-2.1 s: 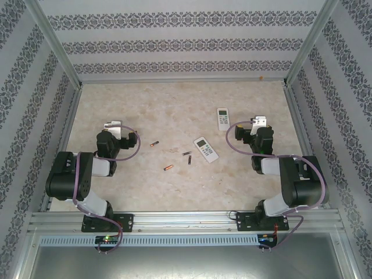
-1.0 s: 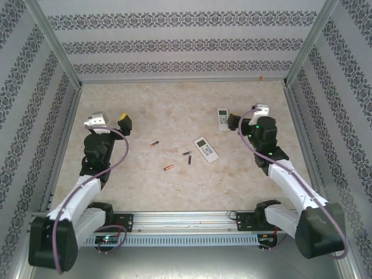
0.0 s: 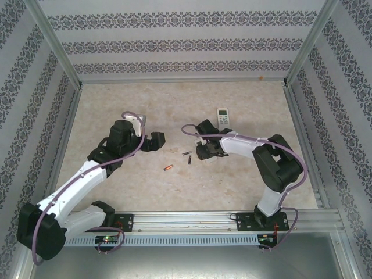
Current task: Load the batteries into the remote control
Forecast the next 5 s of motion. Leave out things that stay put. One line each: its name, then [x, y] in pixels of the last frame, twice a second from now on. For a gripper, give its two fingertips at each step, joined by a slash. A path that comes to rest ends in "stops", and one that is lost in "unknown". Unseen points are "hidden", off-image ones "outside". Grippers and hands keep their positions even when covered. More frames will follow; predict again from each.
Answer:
white remote control: [206, 149] [193, 144] [183, 144] [179, 145] [176, 141] [172, 139] [172, 134] [180, 109] [166, 115] [163, 114] [162, 114]
white battery cover: hidden hidden hidden hidden hidden hidden hidden [187, 121] [173, 127] stops
robot's left gripper: [145, 134]/[163, 135] [165, 135]/[175, 130] [172, 134]/[179, 129] [175, 136]/[179, 134] [176, 135]/[178, 133] [167, 134]/[169, 132] [165, 133]/[169, 128] [158, 96]/[163, 90] [170, 101]/[168, 100] [171, 106]/[171, 107] [171, 107]/[172, 108]
robot's right gripper: [202, 154]/[210, 151] [182, 147]/[189, 144] [177, 152]/[183, 149] [175, 151]/[182, 148] [175, 152]/[189, 142] [173, 158]/[182, 142] [173, 143]/[175, 141] [181, 114]/[183, 113] [172, 118]/[173, 118] [173, 121]/[176, 122] [170, 123]/[174, 124]

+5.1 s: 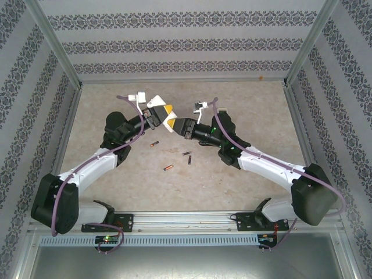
white remote control: [162, 114] [165, 116] [168, 119] [167, 118] [158, 111] [151, 107] [162, 117] [169, 121] [177, 123] [187, 124] [193, 139]
white battery cover: [171, 125] [174, 128] [177, 130] [181, 133] [188, 135] [195, 138] [222, 155] [231, 160] [234, 160] hidden hidden
robot's left gripper: [171, 106]/[172, 106] [174, 109]/[174, 108] [173, 109]/[174, 109] [177, 112]/[178, 112] [177, 111]/[177, 111] [154, 97]/[154, 96] [166, 110]/[167, 109] [172, 116]/[174, 115] [185, 116]/[186, 115] [189, 117]/[190, 117] [155, 112]/[173, 115]
robot's right gripper: [169, 122]/[172, 123] [174, 126]/[176, 126] [176, 127]/[177, 127] [182, 131]/[183, 131] [182, 130]/[183, 130] [193, 137]/[194, 137] [218, 147]/[219, 148] [235, 156]/[240, 164] [194, 143]/[210, 129] [185, 135]/[190, 128] [201, 141]/[204, 133]

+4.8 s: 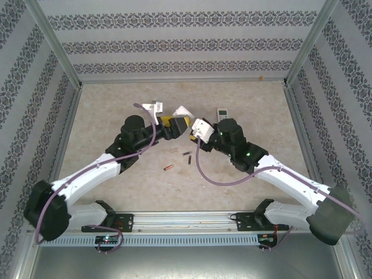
white remote control: [190, 121] [197, 167] [195, 174] [194, 180] stops
robot's left gripper: [176, 117]/[188, 119] [146, 117]/[165, 122] [150, 123]/[168, 129] [150, 125]/[169, 130] [151, 127]/[169, 131] [155, 133]/[171, 137] [159, 141]/[174, 145] [173, 167]/[185, 171] stops
robot's right gripper: [192, 133]/[196, 126] [205, 172]/[203, 164] [202, 186]/[200, 176] [193, 177]/[194, 160] [187, 150]/[196, 149] [189, 160]/[193, 160] [198, 161]/[199, 161] [203, 173]/[204, 173] [207, 174]/[207, 174] [206, 177]/[207, 177] [205, 178]/[207, 178]

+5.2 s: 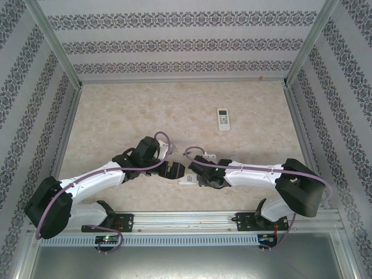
robot's left gripper: [172, 168]/[185, 172] [175, 173]/[185, 176] [178, 177]/[187, 178] [179, 180]/[185, 180] [178, 180]/[185, 180] [179, 180]/[184, 179] [177, 178]/[184, 178] [172, 170]/[182, 170] [162, 164]/[177, 164] [149, 157]/[167, 160] [147, 159]/[166, 162]
robot's right gripper: [204, 178]/[208, 178] [206, 174]/[210, 175] [205, 177]/[208, 177] [207, 177]/[207, 177] [207, 179]/[207, 179] [207, 180]/[207, 180] [208, 178]/[211, 178] [207, 179]/[209, 179] [204, 175]/[206, 175] [184, 150]/[191, 145] [185, 157]/[190, 150]

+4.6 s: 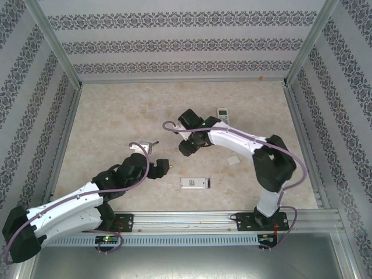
robot's left gripper: [149, 158]/[166, 161] [147, 160]/[166, 162] [147, 160]/[166, 163] [154, 159]/[171, 163] [159, 158]/[176, 164] [160, 159]/[177, 164] [162, 163]/[178, 168] stops
robot's right gripper: [184, 151]/[191, 145] [185, 157]/[190, 151] [188, 153]/[189, 153] [203, 175]/[203, 175] [207, 183]/[207, 183] [205, 183]/[208, 184] [205, 183]/[209, 183] [207, 178]/[212, 178] [205, 178]/[208, 178] [206, 180]/[208, 180] [205, 176]/[207, 177]

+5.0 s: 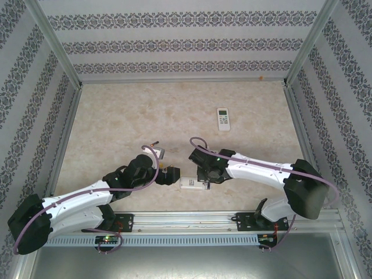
robot's left gripper: [163, 165]/[179, 170] [163, 166]/[179, 170] [164, 167]/[180, 171] [171, 181]/[182, 182] [176, 184]/[185, 185] stops
robot's right gripper: [205, 177]/[207, 177] [205, 181]/[208, 182] [204, 181]/[208, 181] [204, 185]/[208, 186] [206, 186]/[207, 186] [207, 184]/[207, 184] [206, 181]/[209, 181] [208, 182]/[209, 182] [207, 179]/[209, 179] [205, 182]/[208, 182] [205, 183]/[207, 183]

